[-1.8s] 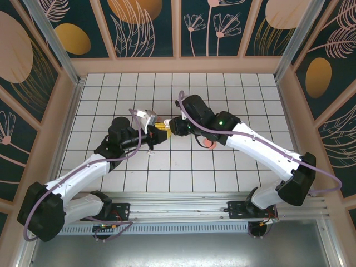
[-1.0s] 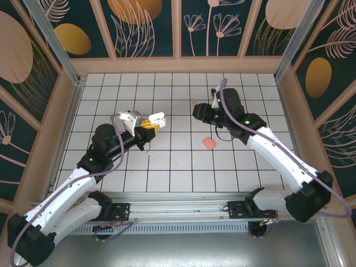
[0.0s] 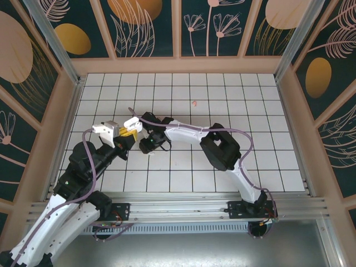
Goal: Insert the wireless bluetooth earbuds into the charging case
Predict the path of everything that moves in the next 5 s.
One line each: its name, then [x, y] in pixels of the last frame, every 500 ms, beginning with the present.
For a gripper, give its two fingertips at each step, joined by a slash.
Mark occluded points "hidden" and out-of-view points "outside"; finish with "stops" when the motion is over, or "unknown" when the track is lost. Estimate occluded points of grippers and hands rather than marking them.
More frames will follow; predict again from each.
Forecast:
white charging case: [133, 125] [134, 125] [134, 126] [137, 125] [140, 123] [142, 122] [143, 122] [144, 123] [147, 125] [152, 128] [155, 131]
white earbud: [150, 153] hidden hidden hidden hidden [185, 146] hidden hidden hidden [180, 151] [180, 151]
robot's left gripper: [131, 129]/[134, 130] [132, 129]/[134, 131] [132, 130]/[135, 131] [135, 127]/[138, 129] [140, 126]/[142, 127] [141, 126]/[143, 127] [141, 125]/[143, 127] [141, 126]/[144, 127] [141, 126]/[144, 127] [150, 132]/[152, 134] [153, 134]/[154, 136]
robot's right gripper: [145, 150]/[150, 146] [145, 153]/[150, 148] [149, 150]/[153, 148] [173, 143]/[177, 142] [184, 144]/[191, 144] [195, 139]/[195, 139] [192, 144]/[192, 144] [185, 150]/[185, 150] [183, 154]/[183, 154] [181, 144]/[190, 146] [177, 148]/[186, 148]

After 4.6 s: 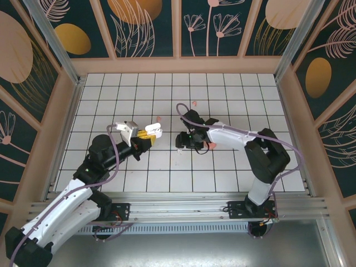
white charging case: [154, 131] [155, 131] [155, 131] [155, 131] [155, 131] [157, 130] [162, 126] [164, 118] [160, 115] [157, 112] [156, 110]
robot's left gripper: [151, 133]/[153, 135] [152, 134]/[154, 136] [152, 134]/[154, 136] [153, 134]/[154, 136] [152, 134]/[154, 136] [154, 133]/[155, 135] [159, 128]/[161, 129] [163, 121]/[165, 123] [160, 118]/[162, 120] [154, 114]/[156, 116] [155, 114]/[157, 115]
robot's right gripper: [179, 145]/[189, 146] [176, 148]/[185, 148] [176, 149]/[183, 149] [176, 150]/[182, 149] [178, 150]/[182, 149] [183, 135]/[187, 135] [191, 112]/[195, 112] [177, 106]/[181, 105] [164, 107]/[167, 106] [158, 108]/[161, 107] [155, 108]/[158, 106]

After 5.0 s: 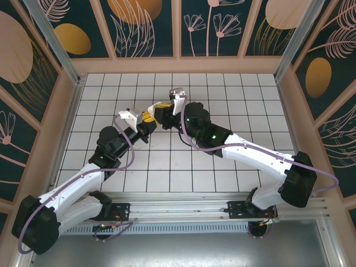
white charging case: [156, 110] [155, 110] [155, 111] [155, 112] [155, 112] hidden hidden [165, 121] [167, 122] [169, 123] [173, 117]
robot's left gripper: [155, 114]/[157, 115] [154, 114]/[156, 115] [153, 114]/[155, 116] [153, 115]/[155, 117] [153, 116]/[155, 118] [153, 116]/[155, 118] [157, 120]/[159, 121] [162, 123]/[163, 125] [165, 124]/[166, 126] stops
robot's right gripper: [155, 108]/[158, 107] [152, 110]/[155, 108] [150, 111]/[155, 110] [150, 112]/[155, 110] [148, 113]/[156, 110] [147, 112]/[156, 110] [148, 109]/[157, 107] [170, 94]/[179, 94] [163, 108]/[171, 108] [159, 115]/[167, 115] [171, 111]/[179, 109]

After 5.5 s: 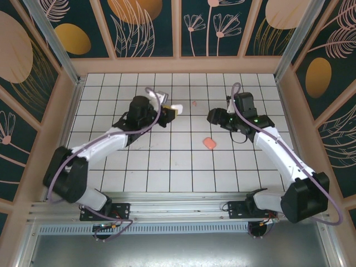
pink charging case: [210, 144] [210, 144] [210, 144] [210, 144] [210, 144] [210, 144] hidden [185, 131] hidden hidden hidden
robot's left gripper: [173, 110]/[175, 111] [184, 112]/[186, 112] [181, 114]/[183, 114] [172, 110]/[180, 111] [162, 108]/[172, 110] [152, 127]/[162, 129] [157, 123]/[166, 125] [162, 124]/[169, 127] [166, 125]/[172, 129] [168, 129]/[172, 131] [170, 129]/[171, 129]
robot's right gripper: [209, 117]/[219, 121] [214, 138]/[225, 141] [212, 144]/[222, 145] [209, 146]/[219, 146] [208, 144]/[218, 143] [206, 147]/[216, 145] [203, 146]/[210, 143] [187, 136]/[194, 131] [177, 136]/[183, 129] [173, 135]/[178, 128] [173, 134]/[181, 124]

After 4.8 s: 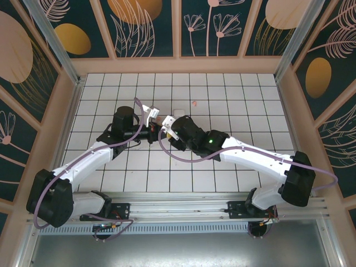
pink charging case: hidden [171, 125] [168, 123] [166, 122] [164, 120] [163, 121] [158, 118] [158, 120] stops
robot's left gripper: [171, 130]/[171, 130] [168, 125]/[169, 126] [164, 121]/[165, 122] [162, 121]/[163, 122] [162, 123]/[162, 124] [160, 123]/[161, 124] [156, 121]/[156, 122] [156, 123]/[156, 124] stops
robot's right gripper: [173, 135]/[179, 127] [191, 107]/[203, 100] [176, 120]/[185, 113] [170, 122]/[179, 115] [170, 114]/[179, 109] [172, 113]/[182, 108] [187, 100]/[199, 99] [193, 99]/[202, 99] [190, 99]/[199, 99] [190, 104]/[198, 102] [193, 103]/[197, 102]

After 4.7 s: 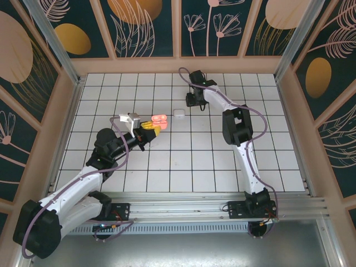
robot's right gripper: [190, 103]/[198, 102] [193, 103]/[197, 102] [195, 116]/[200, 115] [196, 145]/[201, 145] [196, 118]/[203, 118] [195, 112]/[202, 112] [194, 114]/[201, 114] [195, 114]/[200, 114] [194, 116]/[197, 116] [194, 113]/[197, 112] [186, 101]/[190, 100]

